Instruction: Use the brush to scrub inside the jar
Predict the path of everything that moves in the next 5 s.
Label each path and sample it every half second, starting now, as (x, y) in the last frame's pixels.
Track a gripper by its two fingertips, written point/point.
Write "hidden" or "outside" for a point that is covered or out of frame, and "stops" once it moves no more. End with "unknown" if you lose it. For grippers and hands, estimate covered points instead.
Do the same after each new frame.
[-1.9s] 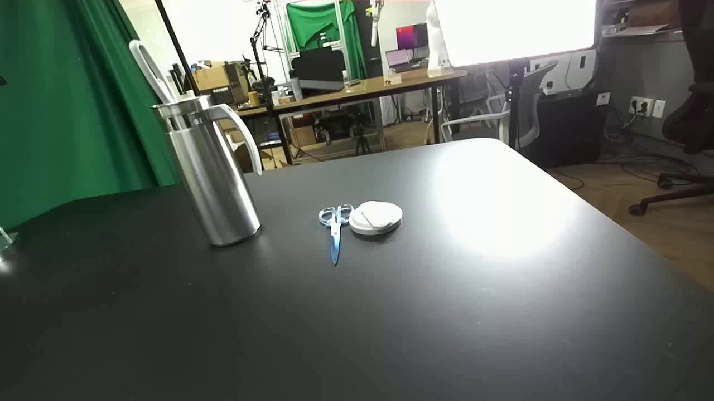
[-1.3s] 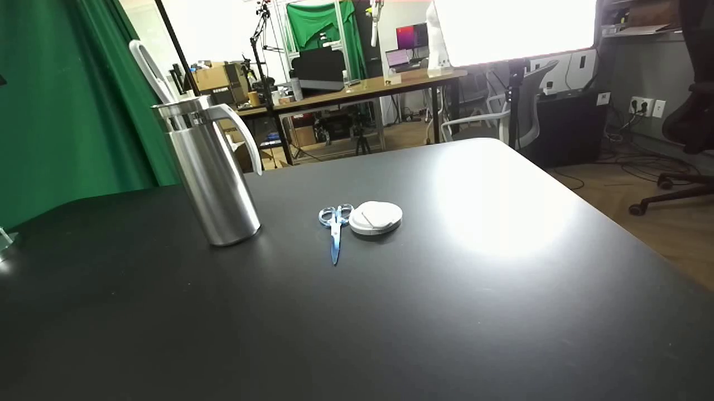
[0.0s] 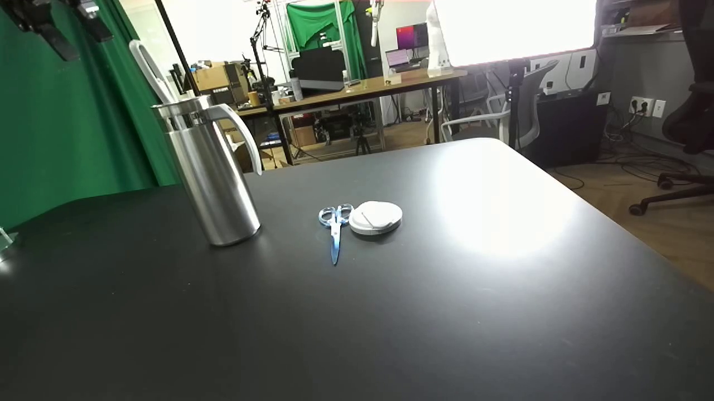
stainless steel jar: (211, 170) (211, 170) (211, 170) (211, 170) (211, 170) (211, 170) (211, 170) (211, 170) (204, 171) (195, 174) (188, 176)
white long-handled brush: (182, 136) (182, 136) (182, 136) (182, 136) (182, 136) (182, 136) (182, 136) (182, 136) (181, 137) (165, 130) (141, 113)
robot gripper: (70, 58)/(105, 39) (98, 35)/(128, 13) (106, 42)/(139, 23) (112, 50)/(148, 36) (118, 58)/(156, 48) (124, 65)/(161, 59) (121, 64)/(164, 59) (136, 54)/(164, 61) (142, 68)/(152, 67) (130, 60)/(139, 57) (107, 34)/(117, 31)

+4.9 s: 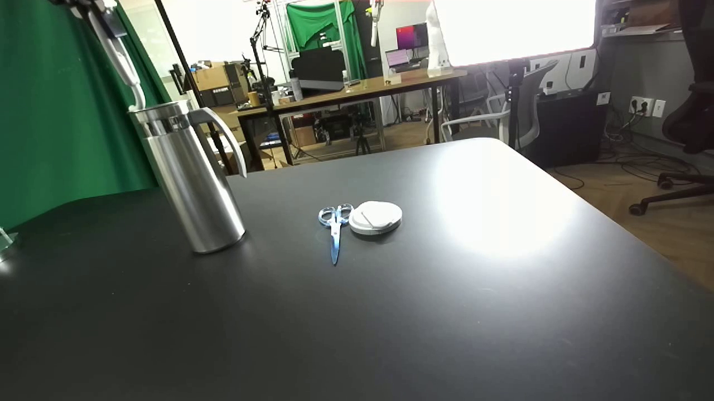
stainless steel jar: (190, 176) (183, 178) (177, 179) (173, 181) (172, 183) (170, 183) (168, 184) (178, 179) stops
white long-handled brush: (144, 116) (134, 106) (124, 97) (145, 130) (153, 142) (127, 107) (97, 65) (142, 107) (171, 135) (165, 132) (154, 125)
robot gripper: (109, 38)/(119, 35) (99, 23)/(109, 20) (88, 9)/(98, 5) (114, 56)/(124, 53) (122, 69)/(133, 66) (95, 40)/(105, 38) (62, 5)/(72, 4) (117, 28)/(127, 25) (146, 71)/(156, 68) (140, 66)/(150, 63) (128, 53)/(138, 50)

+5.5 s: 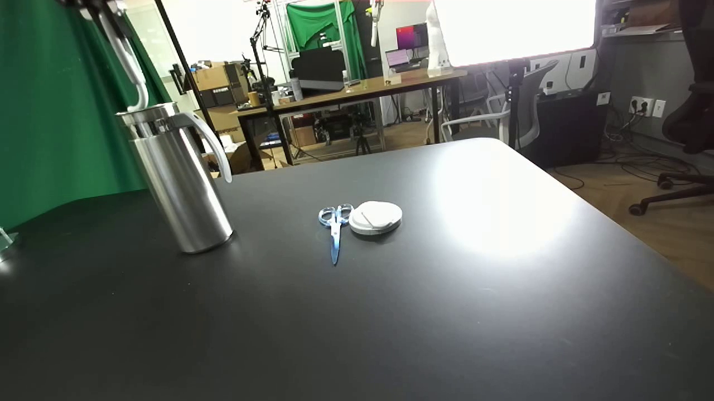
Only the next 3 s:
white long-handled brush: (143, 117) (162, 132) (145, 105) (111, 56) (122, 73) (145, 105) (168, 137)
robot gripper: (116, 40)/(126, 37) (135, 64)/(145, 61) (115, 47)/(125, 44) (74, 8)/(84, 7) (83, 22)/(97, 20) (104, 50)/(123, 46) (125, 78)/(150, 71)

